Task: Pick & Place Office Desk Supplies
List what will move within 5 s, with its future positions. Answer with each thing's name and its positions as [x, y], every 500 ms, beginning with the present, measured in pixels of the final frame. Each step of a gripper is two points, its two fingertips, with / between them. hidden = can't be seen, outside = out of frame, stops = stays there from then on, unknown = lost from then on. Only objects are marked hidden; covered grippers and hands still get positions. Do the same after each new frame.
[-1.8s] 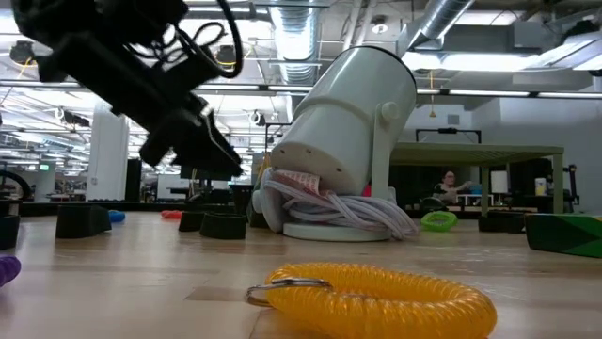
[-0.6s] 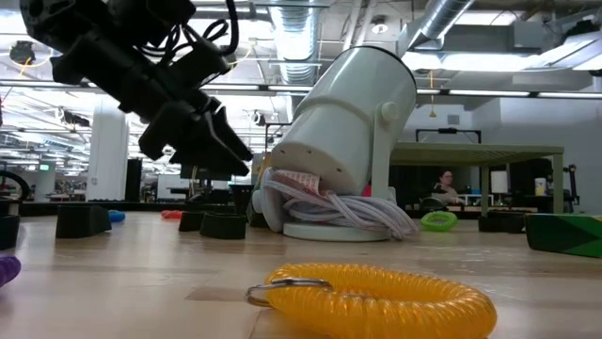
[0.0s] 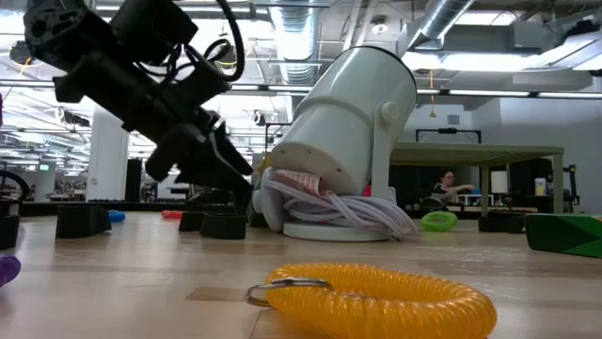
small blue and green carton: [279, 190] [279, 190] [279, 190] [283, 173] [285, 147] [284, 120] [271, 96] [259, 84] [282, 118] [285, 131] [271, 147]
black plastic basket: [269, 202] [269, 202] [269, 202] [269, 201] [271, 195] [275, 187] [277, 182] [277, 180] [277, 180] [271, 179] [260, 183]
robot's left gripper: [253, 172]/[252, 187] [267, 181]/[269, 198] [270, 187]/[273, 199] [272, 190]/[274, 194] [278, 162]/[282, 164] [269, 134]/[273, 134] [267, 116]/[271, 115] [253, 95]/[259, 93] [277, 132]/[283, 131] [278, 140]/[284, 138] [256, 146]/[266, 144]

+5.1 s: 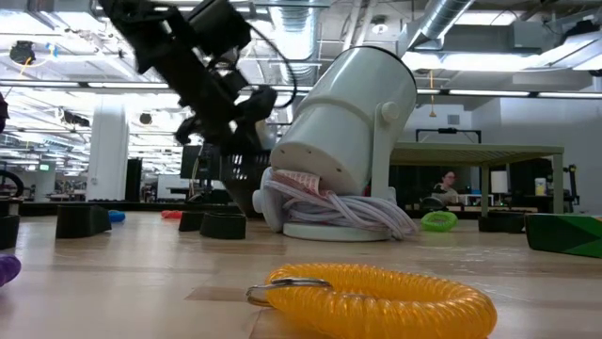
small blue and green carton: [268, 151] [260, 163] [260, 163] [256, 127] [251, 155] [252, 173] [250, 187] stops
black plastic basket: [258, 185] [259, 203] stops
robot's left gripper: [250, 155]/[260, 152] [251, 174]/[260, 169] [250, 172]/[260, 166] [244, 128]/[251, 121] [237, 155]/[246, 150] [238, 165]/[248, 160] [233, 167]/[252, 159] [256, 136]/[270, 126] [266, 134]/[279, 127] [257, 185]/[270, 176] [259, 199]/[272, 192]
robot's right gripper: outside outside outside outside outside outside outside outside outside/[467, 2] outside outside

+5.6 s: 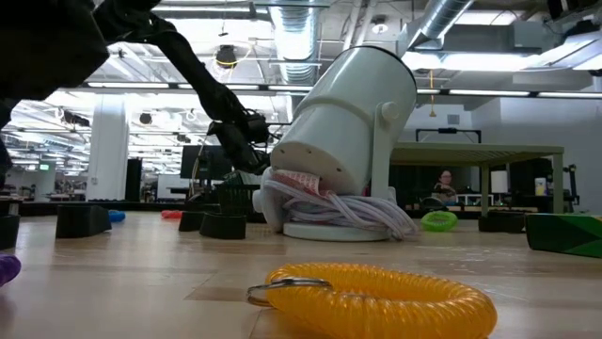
small blue and green carton: hidden hidden hidden hidden [285, 130] [279, 134] [270, 140] [265, 149] [267, 162] [268, 175] [269, 187]
robot's left gripper: [260, 208]/[273, 201] [267, 205]/[276, 200] [276, 200]/[276, 200] [282, 175]/[282, 175] [287, 124]/[287, 124] [282, 101]/[282, 101] [282, 104]/[282, 104] [274, 120]/[274, 120] [270, 140]/[270, 140] [269, 137]/[281, 132] [280, 125]/[290, 118]

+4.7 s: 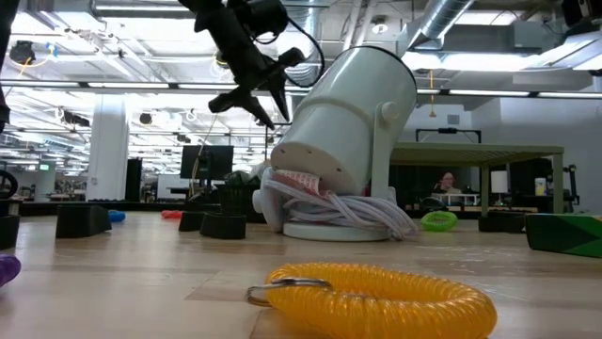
robot's left gripper: [274, 128]/[287, 120] [268, 129]/[272, 126] [252, 165]/[252, 165] [255, 183]/[255, 183] [257, 183]/[257, 183] [260, 181]/[260, 181] [272, 167]/[272, 167] [270, 81]/[275, 75] [258, 33]/[266, 15] outside outside
robot's right gripper: outside outside outside outside outside outside outside outside/[500, 10] outside outside outside

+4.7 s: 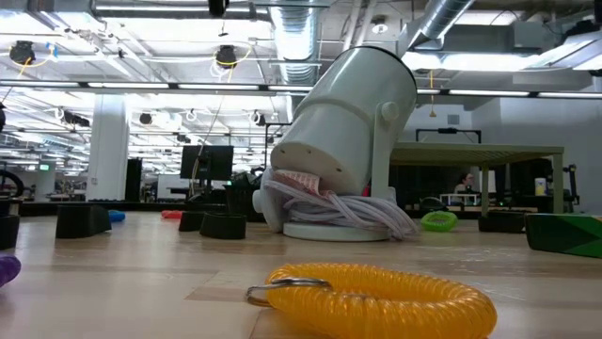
yellow and green crayon box: [581, 235] [581, 235] [596, 233] [592, 233] [591, 233] [593, 233] [594, 233] [594, 233] [597, 233] [580, 208] [569, 163]

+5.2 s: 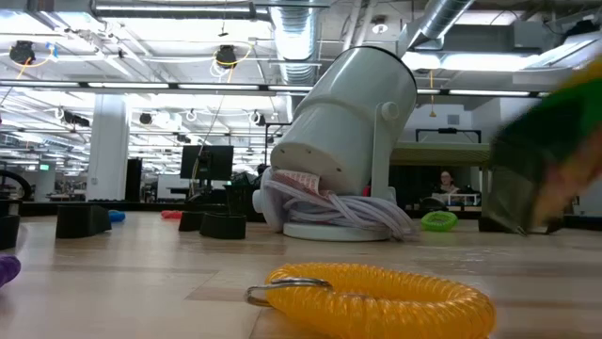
yellow and green crayon box: [567, 141] [496, 46] hidden hidden [273, 0] [262, 0] [249, 0] [245, 0] [241, 0] [224, 0] [211, 0]

